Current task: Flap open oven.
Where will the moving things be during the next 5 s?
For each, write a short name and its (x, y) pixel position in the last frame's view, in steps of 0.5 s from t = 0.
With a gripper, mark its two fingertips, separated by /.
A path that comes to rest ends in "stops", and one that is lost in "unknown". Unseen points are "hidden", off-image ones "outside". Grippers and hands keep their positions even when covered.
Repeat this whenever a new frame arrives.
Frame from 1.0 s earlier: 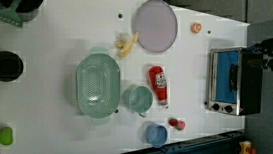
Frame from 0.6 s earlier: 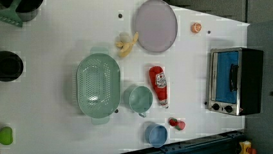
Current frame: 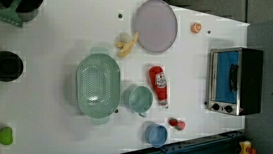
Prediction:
blue oven door with black handle: (227, 77) (227, 77) (227, 77) (227, 77) (227, 77) (227, 77) (226, 77) (225, 77) (220, 77) (214, 77) (207, 76)
robot gripper: outside (255, 97)/(256, 100) (257, 82)/(257, 85) (250, 81)/(250, 84) (245, 81)/(245, 83) (241, 80)/(241, 82) (234, 79)/(234, 82) (232, 79)/(232, 82) (220, 77)/(220, 80) (209, 76)/(209, 79) (198, 75)/(198, 78)

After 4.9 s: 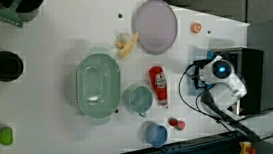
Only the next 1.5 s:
blue oven door with black handle: (209, 77) (203, 76) stops
robot gripper: (199, 75)/(199, 78) (194, 76)/(194, 79) (198, 73)/(198, 76) (209, 64)/(210, 67)

